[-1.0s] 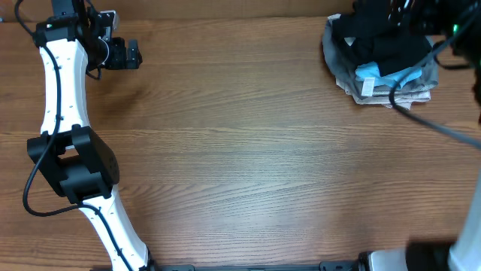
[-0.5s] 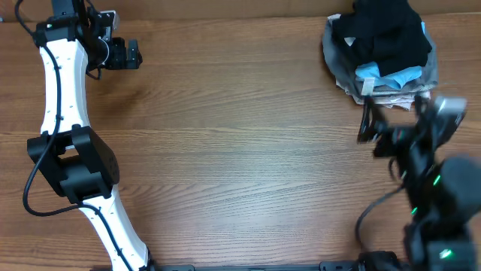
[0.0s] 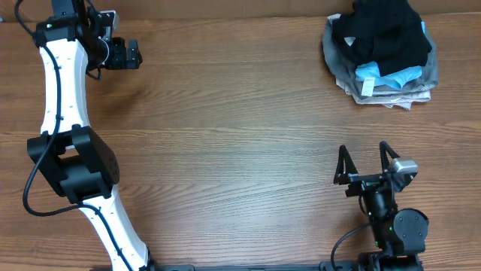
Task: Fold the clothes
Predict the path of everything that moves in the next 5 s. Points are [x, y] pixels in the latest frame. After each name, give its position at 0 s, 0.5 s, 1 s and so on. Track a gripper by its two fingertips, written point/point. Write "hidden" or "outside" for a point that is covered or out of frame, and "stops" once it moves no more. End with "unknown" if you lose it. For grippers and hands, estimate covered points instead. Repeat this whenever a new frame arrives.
robot's left gripper: [107, 62]/[141, 59] [107, 62]/[141, 59] [107, 62]/[141, 59] [107, 62]/[141, 59] [107, 62]/[141, 59] [107, 62]/[141, 59] [109, 58]/[144, 56] outside/[133, 18] [83, 65]/[145, 81] [130, 140]/[176, 152] [135, 147]/[178, 159]
robot's right gripper: [342, 146]/[381, 143] [339, 154]/[375, 151] stops

